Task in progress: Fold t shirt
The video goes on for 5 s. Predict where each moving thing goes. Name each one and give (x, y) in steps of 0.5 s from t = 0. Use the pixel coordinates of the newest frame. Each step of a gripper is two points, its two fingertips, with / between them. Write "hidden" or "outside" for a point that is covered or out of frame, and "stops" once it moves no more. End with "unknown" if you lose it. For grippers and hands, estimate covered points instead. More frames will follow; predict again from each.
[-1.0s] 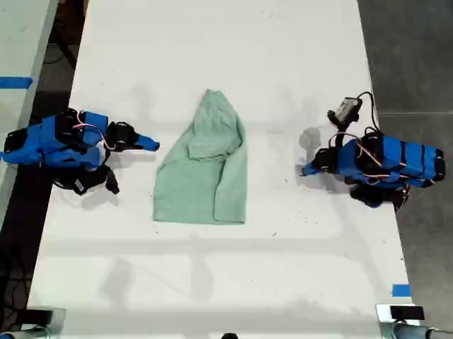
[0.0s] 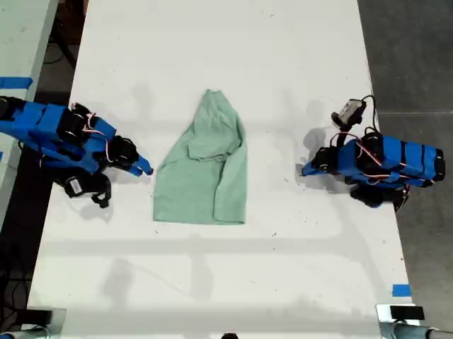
green cloth shirt: (206, 168) (206, 168) (206, 168) (211, 172) (222, 177) (221, 173) stops
robot's left gripper: (146, 174)/(150, 174) (152, 183)/(161, 183) (166, 186)/(168, 186) (183, 191)/(184, 191) (216, 192)/(216, 192) (235, 184)/(240, 185) (204, 159)/(204, 159) (167, 144)/(167, 144) (161, 140)/(161, 140) stops

